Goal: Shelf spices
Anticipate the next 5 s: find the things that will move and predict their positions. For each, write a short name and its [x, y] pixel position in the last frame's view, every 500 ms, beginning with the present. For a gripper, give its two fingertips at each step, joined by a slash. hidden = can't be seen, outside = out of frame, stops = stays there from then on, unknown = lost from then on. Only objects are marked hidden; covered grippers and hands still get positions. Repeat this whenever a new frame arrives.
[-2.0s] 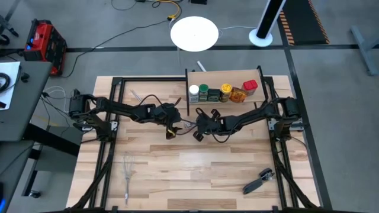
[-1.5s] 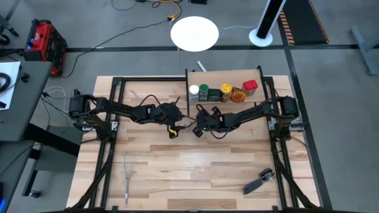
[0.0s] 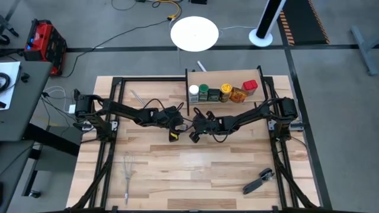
robot's left gripper: [184, 122]/[185, 131] [189, 128]/[188, 137] [186, 132]/[185, 137] [185, 135]/[184, 141] [190, 127]/[189, 133] [186, 118]/[186, 124] [187, 119]/[188, 124] [188, 120]/[189, 125] [192, 120]/[193, 124] stops
robot's right gripper: [192, 125]/[192, 125] [192, 125]/[192, 125] [193, 125]/[193, 125] [200, 125]/[201, 125] [199, 131]/[199, 131] [193, 126]/[194, 123] [189, 132]/[191, 118] [188, 130]/[189, 116] stops

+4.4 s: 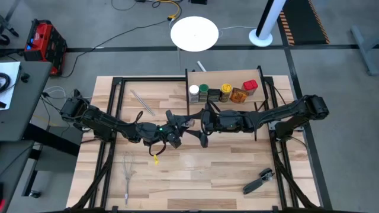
small clear jar of pink salt: [188, 123] [188, 124] [188, 123] [188, 122] [188, 121] [188, 120] hidden [255, 88] hidden hidden hidden
robot's left gripper: [192, 118]/[193, 122] [193, 119]/[193, 124] [193, 119]/[193, 123] [192, 119]/[193, 123] [191, 115]/[193, 123] [189, 112]/[192, 121] [184, 110]/[188, 119] stops
robot's right gripper: [186, 130]/[188, 117] [185, 129]/[187, 117] [185, 129]/[187, 117] [185, 124]/[187, 116] [185, 123]/[187, 116] [190, 120]/[192, 113] [222, 108]/[226, 101] [248, 89]/[254, 85] [264, 88]/[271, 85] [259, 96]/[265, 93] [255, 96]/[261, 93]

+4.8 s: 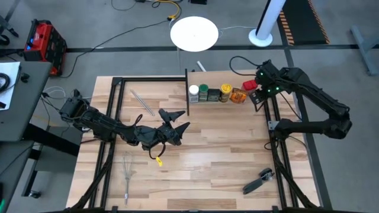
robot's right gripper: [256, 97]/[262, 94] [255, 95]/[261, 91] [254, 94]/[261, 89] [259, 82]/[266, 79] [255, 83]/[257, 82] [257, 86]/[259, 85] [261, 84]/[264, 83] [248, 86]/[250, 85] [243, 87]/[246, 85] [252, 82]/[254, 80] [252, 85]/[252, 85]

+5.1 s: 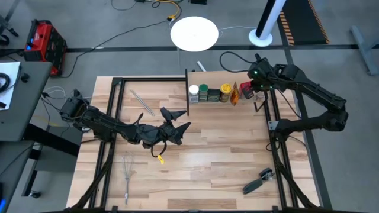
robot's right gripper: [252, 85]/[252, 85] [251, 87]/[251, 87] [249, 88]/[250, 88] [248, 91]/[248, 91] [248, 93]/[248, 93] [258, 91]/[259, 91] [266, 93]/[266, 93] [268, 99]/[268, 99] [264, 98]/[264, 98] [260, 97]/[260, 97] [261, 98]/[261, 98]

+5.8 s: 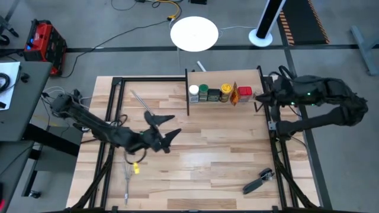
robot's left gripper: [175, 116]/[181, 128] [164, 106]/[171, 119] [165, 106]/[172, 120] [165, 107]/[172, 120] [165, 107]/[172, 120] [165, 107]/[172, 120] [165, 107]/[172, 120] [171, 112]/[176, 126] [180, 108]/[179, 123] [171, 104]/[169, 119] [152, 100]/[152, 115]
robot's right gripper: [255, 99]/[255, 98] [242, 112]/[242, 111] [238, 104]/[238, 103] [239, 99]/[240, 99] [239, 99]/[240, 98] [240, 96]/[240, 95] [236, 102]/[237, 101] [236, 112]/[236, 110] [249, 105]/[249, 104] [265, 105]/[264, 104] [275, 106]/[275, 105]

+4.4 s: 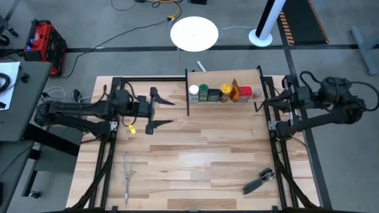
robot's left gripper: [175, 104]/[174, 120] [154, 101]/[154, 116] [153, 103]/[154, 116] [154, 105]/[155, 117] [153, 107]/[154, 120] [149, 108]/[148, 122] [134, 106]/[131, 121] [131, 109]/[127, 123] [147, 110]/[148, 122] stops
robot's right gripper: [264, 104]/[264, 102] [273, 107]/[273, 105] [270, 111]/[270, 110] [259, 116]/[258, 115] [249, 120]/[249, 119] [242, 122]/[242, 121] [244, 121]/[243, 120] [252, 122]/[252, 121] [244, 123]/[244, 122] [239, 125]/[239, 124] [239, 125]/[238, 124]

